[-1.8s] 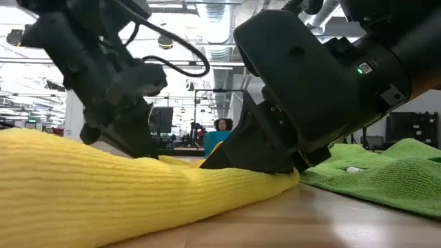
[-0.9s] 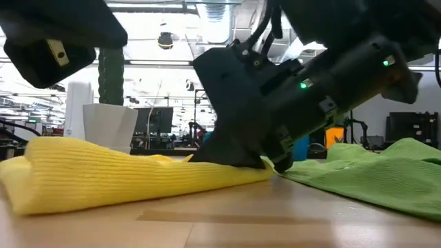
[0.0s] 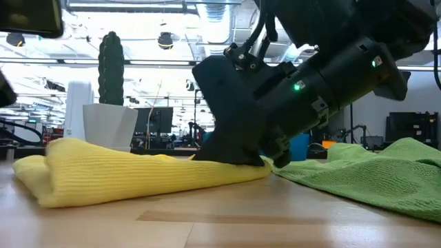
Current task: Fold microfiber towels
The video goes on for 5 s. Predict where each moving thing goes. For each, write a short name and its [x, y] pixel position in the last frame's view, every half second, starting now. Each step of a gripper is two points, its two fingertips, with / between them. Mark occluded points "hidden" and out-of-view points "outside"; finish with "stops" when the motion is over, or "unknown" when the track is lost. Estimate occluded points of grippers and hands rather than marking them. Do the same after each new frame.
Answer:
yellow microfiber towel: [127, 173] [127, 173] [134, 176] [134, 177] [134, 177] [134, 177] [124, 176] [132, 172] [141, 169] [142, 169] [132, 170]
robot's left gripper: outside [131, 84]/[131, 84] [65, 172]/[65, 172] [53, 188]/[53, 188] [36, 193]/[36, 193] [99, 70]/[99, 70] [43, 177]/[43, 177] [36, 178]/[36, 178] [29, 129]/[29, 129] [95, 146]/[95, 146] [56, 198]/[56, 198]
robot's right gripper: [190, 170]/[192, 170] [184, 153]/[186, 153] [197, 167]/[199, 168] [168, 106]/[170, 107] [168, 171]/[169, 172] [166, 168]/[168, 169] [165, 166]/[167, 167] [182, 174]/[183, 174] [166, 135]/[167, 136] [166, 130]/[167, 131] [190, 165]/[191, 165]

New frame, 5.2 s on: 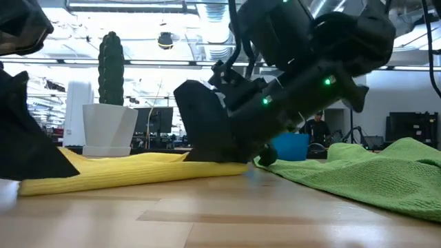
yellow microfiber towel: [125, 171] [109, 171] [103, 171] [96, 172] [95, 172] [95, 172] [95, 172] [95, 172] [96, 172] [97, 169] [101, 163]
robot's left gripper: [41, 202]/[41, 202] outside [19, 140]/[19, 140] outside [23, 70]/[34, 62] [24, 148]/[48, 137] outside/[10, 143] outside/[6, 144] outside/[1, 167] [17, 170]/[20, 169] [18, 160]/[18, 160]
robot's right gripper: [188, 172]/[190, 172] [180, 100]/[182, 101] [168, 166]/[169, 166] [175, 72]/[177, 74] [174, 99]/[187, 109] [157, 148]/[171, 150] [151, 150]/[165, 152] [138, 153]/[154, 156] [144, 161]/[158, 163] [150, 163]/[154, 164] [154, 145]/[154, 145]

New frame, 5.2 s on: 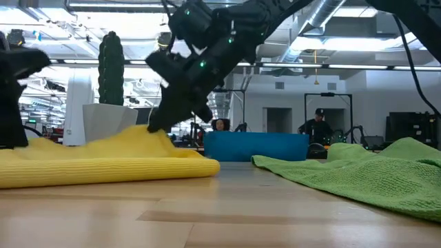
yellow microfiber towel: [103, 161] [105, 154] [108, 147] [112, 142] [115, 141] [118, 149] [118, 149] [118, 150] [117, 152] [116, 154] [117, 158]
robot's left gripper: [23, 147]/[23, 147] [32, 118]/[32, 118] [35, 105]/[35, 105] [19, 100]/[19, 100] [11, 100]/[11, 100] outside outside outside outside outside outside
robot's right gripper: [152, 130]/[153, 131] [155, 122]/[155, 122] [171, 113]/[171, 113] [187, 110]/[187, 111] [195, 109]/[196, 109] [213, 131]/[213, 130] [219, 130]/[219, 130] [240, 133]/[232, 132] [176, 80]/[179, 87] [184, 138]/[185, 138] [200, 162]/[200, 162]

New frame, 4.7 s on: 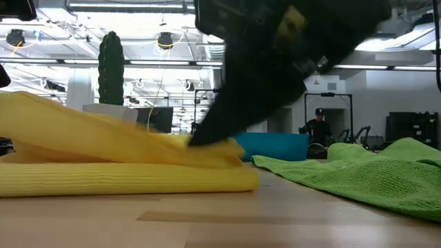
yellow microfiber towel: [116, 155] [118, 159] [121, 163] [123, 166] [123, 167] [122, 170] [121, 173] [120, 173] [122, 172] [129, 171] [131, 170]
robot's left gripper: outside outside [67, 106]/[67, 105] [9, 178]/[9, 178] [6, 181]/[6, 181] [0, 136]/[0, 136] [76, 148]/[76, 148] [58, 142]/[58, 142] [54, 121]/[54, 121] [18, 179]/[18, 179] [20, 180]/[20, 180]
robot's right gripper: [189, 150]/[190, 150] [202, 165]/[203, 164] [203, 165]/[203, 165] [197, 140]/[197, 140] [90, 101]/[91, 103] [80, 200]/[83, 200] [81, 196]/[83, 196] [82, 200]/[84, 200] [84, 199]/[86, 199] [103, 123]/[104, 124] [121, 179]/[122, 179]

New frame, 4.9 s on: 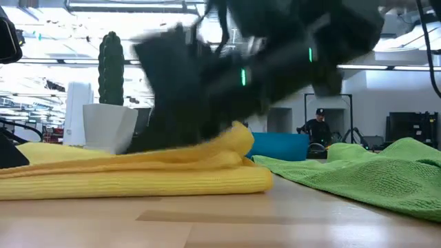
yellow microfiber towel: [131, 169] [132, 170] [131, 171] [129, 170] [130, 170] [133, 170] [137, 170] [139, 169] stops
robot's left gripper: [20, 180]/[20, 180] [18, 180]/[18, 180] [18, 180]/[18, 180] [18, 180]/[18, 180] [15, 182]/[15, 182] [19, 177]/[19, 177] [35, 162]/[35, 162] [37, 160]/[37, 160] [42, 158]/[42, 158] [51, 156]/[51, 156] [55, 156]/[55, 156]
robot's right gripper: [120, 158]/[122, 159] [120, 100]/[121, 101] [195, 196]/[195, 196] [209, 65]/[209, 66] [227, 213]/[228, 213] [248, 76]/[250, 82] [264, 89]/[276, 109] [243, 167]/[267, 175] [266, 141]/[285, 153] [265, 142]/[294, 157] [242, 130]/[284, 152]

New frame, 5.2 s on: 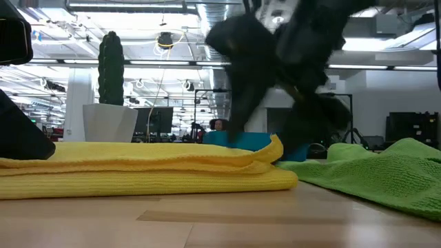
yellow microfiber towel: [141, 169] [142, 169] [143, 167] [183, 146] [217, 139] [251, 131] [264, 142] hidden hidden hidden hidden
robot's left gripper: [55, 156]/[55, 156] [62, 156]/[62, 156] [64, 153]/[64, 153] [67, 67]/[67, 67] [70, 56]/[70, 56] [88, 61]/[88, 61] [114, 75]/[114, 75] [114, 75]/[114, 75] [188, 77]/[190, 73] [240, 79]/[243, 57] [226, 86]/[232, 67]
robot's right gripper: [229, 143]/[272, 164] [246, 187]/[279, 198] [255, 189]/[258, 191] [237, 121]/[238, 122] [244, 91]/[245, 91] [270, 111]/[271, 111] [279, 142]/[281, 142] [277, 124]/[286, 124] [326, 63]/[335, 70] [373, 80]/[361, 95] [359, 153]/[336, 153]

